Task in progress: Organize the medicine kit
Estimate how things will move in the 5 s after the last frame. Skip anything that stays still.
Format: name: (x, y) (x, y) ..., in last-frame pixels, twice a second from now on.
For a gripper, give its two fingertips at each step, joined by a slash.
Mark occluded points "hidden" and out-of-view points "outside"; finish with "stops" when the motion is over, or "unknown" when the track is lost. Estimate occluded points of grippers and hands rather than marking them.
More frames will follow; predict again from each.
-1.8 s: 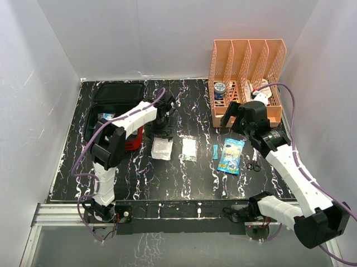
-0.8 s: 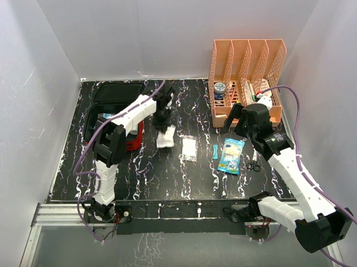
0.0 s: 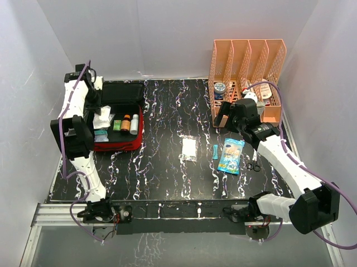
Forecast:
small clear bag with white pad: (189, 148) (189, 148) (189, 148) (189, 148) (189, 148) (189, 148) (189, 146) (181, 134) (161, 115) (142, 119) (127, 124)
robot's left gripper: (100, 114)/(101, 114) (97, 119)/(99, 119) (91, 116)/(103, 117) (82, 99)/(96, 97) (80, 103)/(94, 101) (81, 103)/(95, 100) (84, 107)/(97, 104) (81, 108)/(94, 105) (72, 113)/(85, 109) (73, 115)/(85, 111) (77, 119)/(89, 115)
robot's right gripper: (215, 119)/(235, 125) (214, 120)/(234, 125) (209, 123)/(229, 127) (190, 133)/(208, 135) (183, 145)/(200, 145) (183, 146)/(198, 147) (189, 148)/(192, 148) (181, 123)/(182, 123) (160, 112)/(161, 112) (131, 109)/(132, 109) (127, 121)/(128, 121)

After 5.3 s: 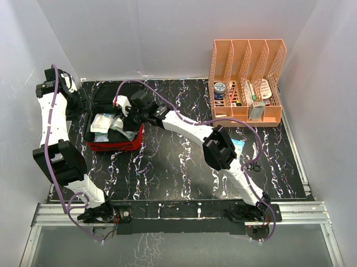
white gauze packet: (102, 123) (102, 123) (102, 123) (102, 123) (102, 123) (102, 123) (103, 125) (107, 136) (111, 136) (127, 140) (144, 148)
small clear bag with white pad: (123, 129) (120, 135) (121, 134) (122, 136) (123, 137) (123, 137) (124, 137) (130, 139) (134, 141) (149, 149) (166, 160)
red and black medicine case: (115, 117) (115, 117) (115, 117) (115, 117) (115, 117) (115, 117) (116, 118) (118, 122) (122, 123) (140, 128) (158, 138)
robot's left gripper: (78, 119)/(90, 114) (80, 119)/(92, 114) (81, 120)/(93, 115) (78, 114)/(90, 110) (79, 112)/(91, 109) (79, 114)/(91, 112) (83, 123)/(95, 121) (92, 130)/(94, 130) (96, 129)/(99, 129) (116, 129)/(118, 129) (133, 140)/(135, 140)
robot's right gripper: (123, 130)/(123, 129) (119, 137)/(119, 136) (123, 137)/(124, 134) (121, 124)/(126, 116) (133, 96)/(143, 93) (132, 108)/(142, 106) (137, 121)/(144, 120) (141, 118)/(143, 117) (146, 120)/(148, 120) (166, 127)/(168, 126) (185, 141)/(187, 141)

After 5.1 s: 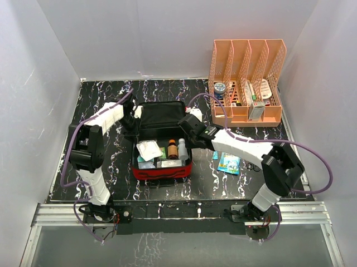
red and black medicine case: (162, 141) (163, 142) (163, 143) (163, 143) (163, 143) (163, 142) (163, 142) (164, 137) (165, 132) stops
robot's left gripper: (135, 143)/(137, 143) (136, 141)/(141, 141) (132, 120)/(145, 120) (121, 105)/(130, 100) (129, 104)/(136, 98) (139, 114)/(145, 107) (144, 111)/(148, 105) (147, 106)/(149, 99) (148, 96)/(149, 90) (148, 89)/(148, 84) (146, 81)/(147, 77)
robot's right gripper: (189, 144)/(190, 144) (190, 150)/(195, 149) (187, 146)/(197, 145) (180, 126)/(193, 124) (178, 124)/(198, 121) stops

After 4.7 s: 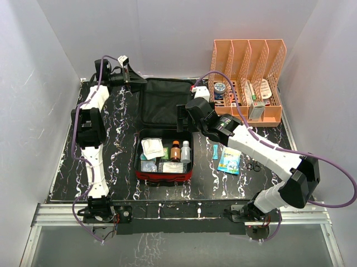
white gauze packet: (152, 149) (152, 149) (151, 148) (147, 144) (144, 144) (142, 143) (137, 136) (139, 137) (144, 142) stops
small clear bag with white pad: (172, 167) (172, 167) (171, 167) (167, 162) (165, 161) (163, 160) (159, 149) (163, 147) (169, 150) stops
red and black medicine case: (165, 130) (165, 130) (164, 129) (160, 124) (157, 123) (153, 123) (148, 116) (149, 118) (152, 124) stops
robot's left gripper: (147, 87)/(147, 82) (146, 85)/(147, 81) (149, 89)/(149, 89) (144, 82)/(145, 82) (136, 87)/(137, 87) (130, 86)/(132, 86) (122, 78)/(124, 79) (126, 89)/(127, 90) (129, 99)/(130, 100) stops
robot's right gripper: (179, 123)/(201, 120) (179, 123)/(201, 121) (179, 123)/(201, 121) (180, 122)/(202, 120) (181, 120)/(203, 119) (188, 127)/(210, 127) (194, 132)/(215, 133) (207, 143)/(228, 146) (221, 144)/(241, 148) (226, 143)/(243, 145) (224, 146)/(240, 149)

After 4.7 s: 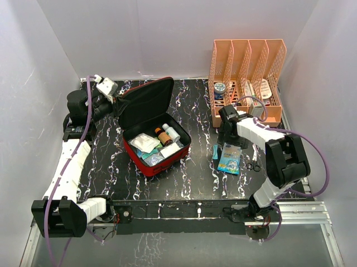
blue printed pouch: (231, 156) (231, 156) (232, 157) (229, 148) (213, 104) (181, 79) (165, 69) (158, 74) (155, 77) (154, 74) (150, 75)
robot's right gripper: (225, 145)/(242, 148) (225, 147)/(240, 150) (230, 147)/(237, 148) (233, 145)/(235, 145) (216, 93)/(217, 93) (180, 68)/(181, 68) (168, 58)/(169, 58) (160, 65)/(161, 65) (157, 67)/(158, 67) (156, 65)/(157, 65) (148, 66)/(150, 66)

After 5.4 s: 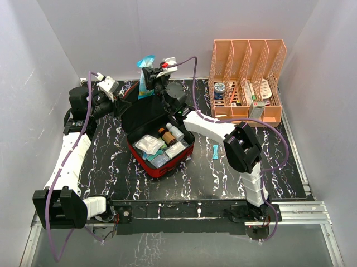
blue printed pouch: (147, 77) (142, 77) (142, 81) (143, 84) (147, 82) (153, 86) (157, 77) (155, 76) (154, 76) (153, 78) (151, 80)
robot's right gripper: (143, 68)/(145, 68) (137, 68)/(138, 68) (137, 72)/(139, 72) (140, 75)/(141, 75) (143, 73)/(144, 73) (152, 79)/(153, 78) (162, 67)/(163, 67) (157, 67)/(158, 66) (157, 66)/(158, 66) (156, 69)/(157, 69) (149, 74)/(153, 73)

